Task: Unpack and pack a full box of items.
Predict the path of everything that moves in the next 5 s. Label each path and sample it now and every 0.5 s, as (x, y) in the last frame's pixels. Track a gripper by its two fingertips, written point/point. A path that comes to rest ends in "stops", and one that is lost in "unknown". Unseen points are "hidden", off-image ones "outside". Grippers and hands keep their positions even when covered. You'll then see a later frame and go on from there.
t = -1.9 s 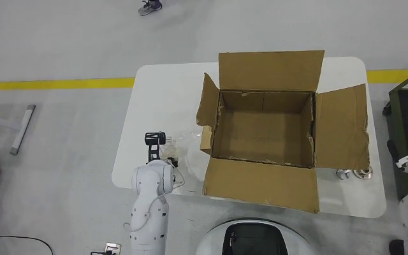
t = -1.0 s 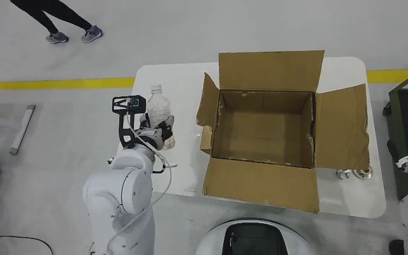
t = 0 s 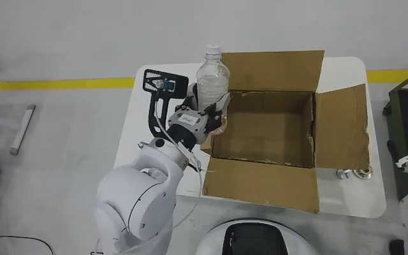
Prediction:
clear plastic bottle: (213, 91) (233, 107) (253, 123) (258, 131) stops
robot's left gripper: (201, 89)/(228, 95) (265, 112)/(289, 120) (254, 126)/(275, 128) (238, 127)/(280, 131) (239, 108)/(285, 129) (202, 92)/(254, 110) (185, 88)/(239, 101) stops
robot's right gripper: outside outside outside (405, 93)/outside (370, 144)/outside (359, 149)/outside (340, 145)/(391, 141) (337, 146)/(388, 145) (338, 150)/(360, 150) (334, 153)/(353, 152) (334, 155)/(350, 154)

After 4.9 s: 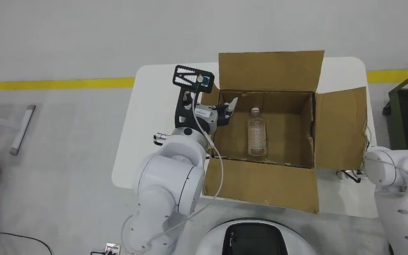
green-handled adjustable wrench: (342, 159) (346, 155) (388, 108) (387, 89) (294, 115) (248, 128) (240, 131) stops
robot's left gripper: (185, 88)/(239, 101) (185, 88)/(239, 101) (184, 88)/(239, 101) (139, 87)/(197, 87) (135, 88)/(193, 86) stops
robot's right gripper: (334, 154)/(350, 154) (346, 148)/(348, 148) (384, 106)/(385, 107) (387, 82)/(387, 83) (274, 111)/(275, 111) (240, 124)/(252, 124) (256, 105)/(287, 108) (377, 122)/outside (355, 163)/(406, 167) (350, 165)/(380, 167) (350, 165)/(378, 167)

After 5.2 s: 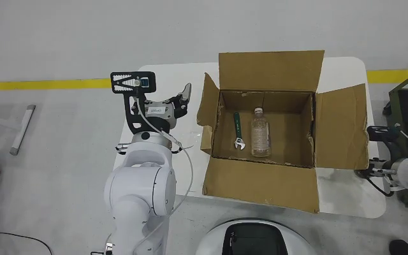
round metal flange: (363, 171) (361, 170) (361, 167) (382, 123) (349, 103) (285, 115) (283, 119) (283, 119) (283, 119) hidden hidden
robot's left gripper: (135, 88)/(193, 86) (135, 88)/(193, 86) (135, 88)/(193, 86) (135, 88)/(193, 86) (135, 88)/(193, 86) (135, 88)/(193, 86) (135, 88)/(193, 86) (135, 88)/(193, 86) (135, 88)/(193, 86) (135, 88)/(193, 86) (161, 97)/(190, 97)
robot's right gripper: (350, 165)/(377, 167) (349, 166)/(373, 168) (356, 166)/(362, 167) (388, 120)/(393, 123) (335, 95)/(339, 95) (278, 114)/(283, 113) (265, 109)/(299, 105) outside (327, 102)/(327, 102) (288, 122)/(288, 122) (359, 72)/(358, 73)

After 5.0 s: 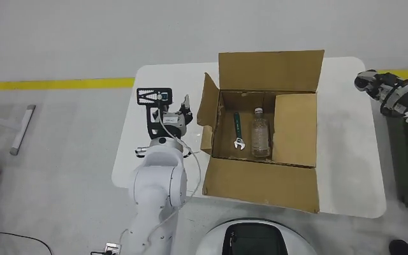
robot's left gripper: (161, 97)/(190, 97) (217, 112)/(217, 112) (244, 131)/(244, 131) (226, 124)/(247, 137) (172, 118)/(216, 135) (153, 151)/(192, 169) (181, 158)/(215, 187) (183, 124)/(224, 150) (192, 111)/(233, 130) (192, 113)/(232, 133) (183, 115)/(224, 132)
robot's right gripper: (359, 72)/(358, 73) (332, 64)/(332, 64) (314, 60)/(314, 61) (309, 60)/(309, 60) (303, 88)/(303, 88) (292, 106)/(292, 106) (287, 109)/(287, 109) (299, 93)/(299, 93) (305, 90)/(306, 90) (275, 108)/(275, 107) (268, 114)/(269, 114)

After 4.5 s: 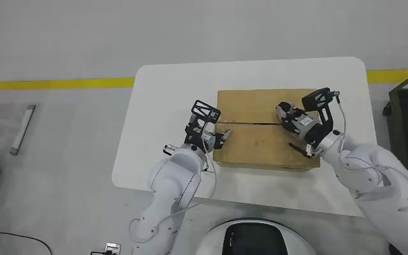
robot's left gripper: (192, 113)/(232, 133) (183, 115)/(224, 132) (164, 120)/(206, 134) (166, 122)/(205, 137) (178, 123)/(215, 140) (167, 112)/(208, 123) (173, 102)/(215, 114) (186, 90)/(228, 107) (208, 92)/(249, 113) (231, 93)/(270, 118) (250, 95)/(287, 123)
robot's right gripper: (275, 108)/(275, 107) (268, 114)/(269, 114) (267, 114)/(268, 113) (267, 114)/(267, 113) (266, 115)/(266, 115) (266, 114)/(266, 113) (264, 115)/(264, 115) (267, 112)/(267, 111) (309, 95)/(310, 95) (343, 97)/(343, 97) (362, 101)/(363, 101)

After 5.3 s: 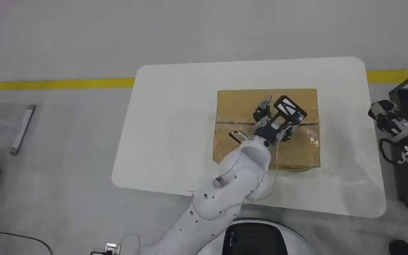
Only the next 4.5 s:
robot's left gripper: (262, 95)/(299, 126) (270, 87)/(308, 119) (182, 94)/(227, 111) (120, 125)/(170, 131) (121, 127)/(169, 133) (130, 121)/(177, 130) (137, 118)/(183, 128) (146, 117)/(191, 129) (150, 115)/(194, 128) (155, 114)/(200, 127)
robot's right gripper: (372, 103)/(372, 103) (382, 102)/(382, 103) (321, 102)/(322, 102) (232, 120)/(232, 119) (225, 120)/(225, 120) (239, 120)/(239, 120) (257, 120)/(257, 120) (277, 120)/(278, 120) (304, 116)/(305, 115) (358, 99)/(358, 99)

